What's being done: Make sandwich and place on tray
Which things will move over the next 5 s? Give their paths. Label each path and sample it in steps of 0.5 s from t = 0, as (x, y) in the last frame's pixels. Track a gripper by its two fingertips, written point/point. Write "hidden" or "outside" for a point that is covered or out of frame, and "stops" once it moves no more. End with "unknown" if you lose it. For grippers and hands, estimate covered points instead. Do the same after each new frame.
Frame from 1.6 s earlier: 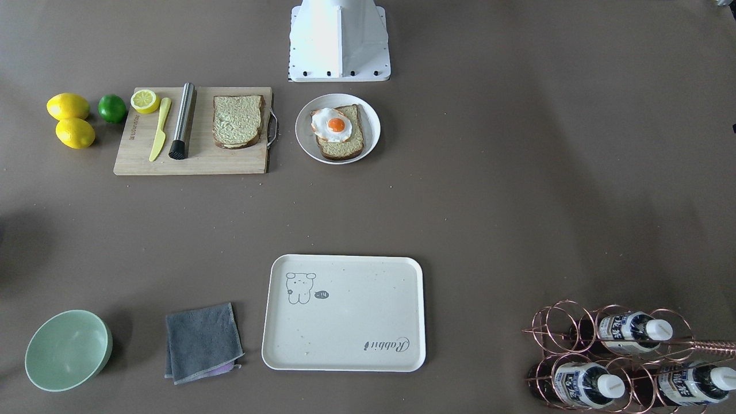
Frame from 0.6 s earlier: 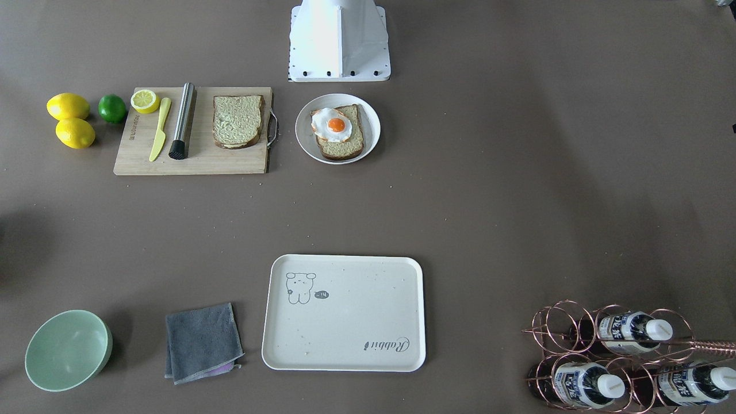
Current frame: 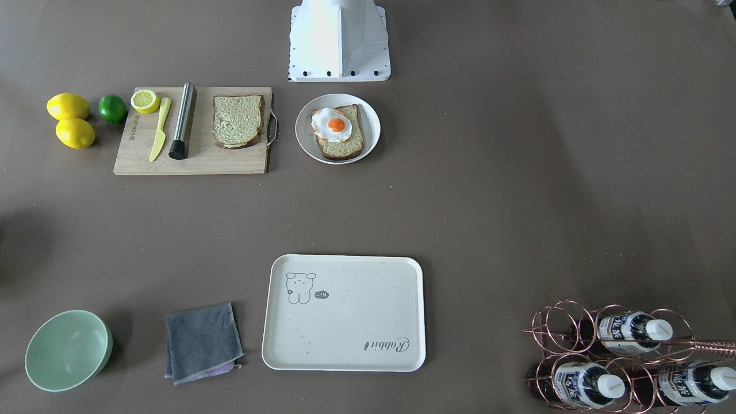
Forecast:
robot's left gripper: outside/(734, 136) outside outside (714, 176)/(668, 159) (592, 177)/(555, 161) (491, 175)/(456, 161) (459, 171)/(423, 157) stops
robot's right gripper: outside outside outside outside (113, 139)/(71, 150) (205, 124)/(168, 129) (224, 113)/(192, 118) (229, 103)/(200, 108) (224, 106)/(199, 110) (224, 111)/(205, 114) (224, 110)/(208, 113)

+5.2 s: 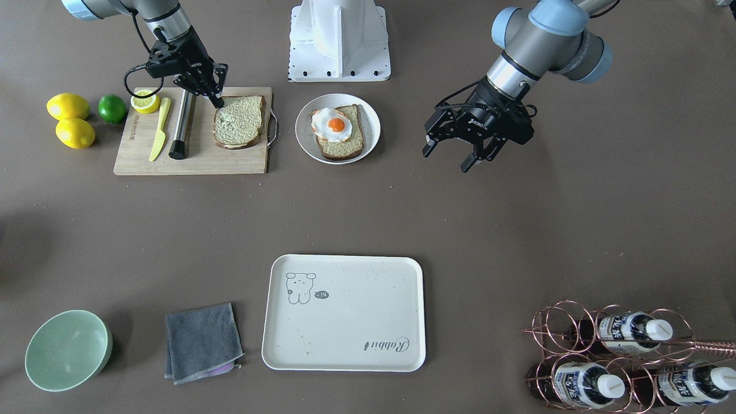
plain bread slice: (239, 121) (236, 120) (233, 120) (277, 116) (326, 111) (334, 113) (336, 116) stops
robot's left gripper: (457, 173)/(421, 158) (457, 172)/(421, 158) (456, 172)/(420, 158) (455, 171)/(419, 156) (452, 170)/(417, 156) (449, 169)/(414, 155) (448, 168)/(413, 155) (446, 168)/(411, 155) (445, 168)/(410, 155) (444, 168)/(409, 154) (439, 167)/(405, 153)
robot's right gripper: (219, 112)/(216, 112) (220, 108)/(219, 108) (209, 102)/(208, 102) (235, 92)/(234, 92) (301, 92)/(300, 93) (320, 102)/(319, 103) (317, 105)/(316, 106) (310, 108)/(309, 108) (315, 102)/(314, 103) (319, 104)/(310, 108) (316, 110)/(284, 124)

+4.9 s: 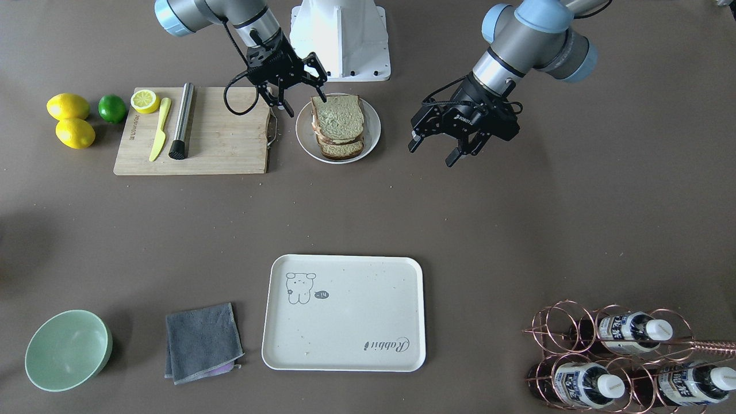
plain bread slice: (338, 118) (338, 118) (338, 118) (338, 118) (338, 118) (337, 118) (336, 117) (333, 131) (330, 149) (326, 166) (324, 223)
round white plate: (338, 129) (338, 129) (338, 129) (338, 129) (337, 129) (336, 128) (335, 128) (332, 142) (329, 160) (326, 179) (325, 235)
brown-crusted bread slice: (339, 132) (339, 132) (339, 132) (339, 132) (338, 132) (337, 132) (336, 131) (333, 146) (330, 165) (327, 185) (328, 242)
fried egg: (331, 124) (331, 124) (331, 124) (331, 124) (331, 124) (330, 124) (329, 123) (326, 137) (323, 155) (319, 173) (318, 230)
robot's left gripper: (441, 167)/(407, 154) (436, 164)/(402, 152) (429, 155)/(396, 147) (407, 139)/(377, 132) (384, 130)/(371, 127) (377, 131)/(366, 128) (372, 133)/(369, 132) (367, 132)/(367, 132) (366, 142)/(365, 142) (370, 174)/(369, 174) (373, 232)/(372, 232)
robot's right gripper: (320, 106)/(290, 120) (273, 148)/(233, 155) (170, 186)/(120, 194) (83, 189)/(27, 201) (38, 183)/outside (28, 183)/outside (28, 183)/outside (25, 185)/outside (19, 185)/outside outside outside

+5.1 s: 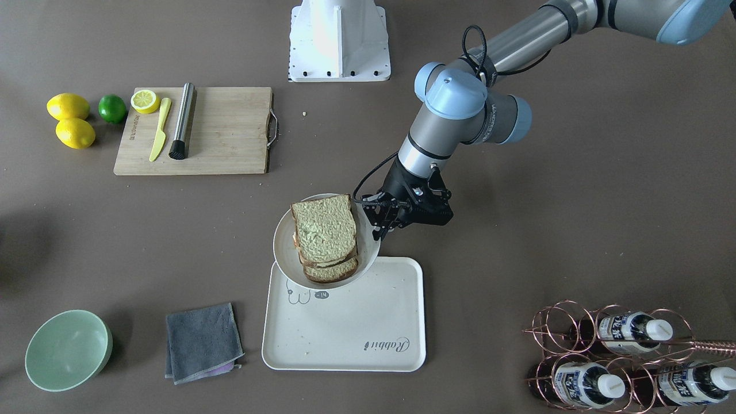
plain bread slice: (324, 230) (327, 255) (330, 281) (333, 298) stops
round white plate: (325, 241) (329, 267) (333, 292) (336, 309) stops
brown-crusted bread slice: (328, 250) (331, 274) (335, 299) (337, 315) stops
fried egg: (317, 237) (321, 262) (324, 287) (327, 304) stops
robot's left gripper: (374, 239)/(373, 239) (384, 293)/(382, 293) (388, 306)/(387, 306) (384, 304)/(382, 304) (390, 304)/(377, 304) (402, 289)/(380, 287) (450, 213)/(405, 208) (531, 193)/(486, 185) (675, 182)/(628, 169) outside/(719, 150) outside

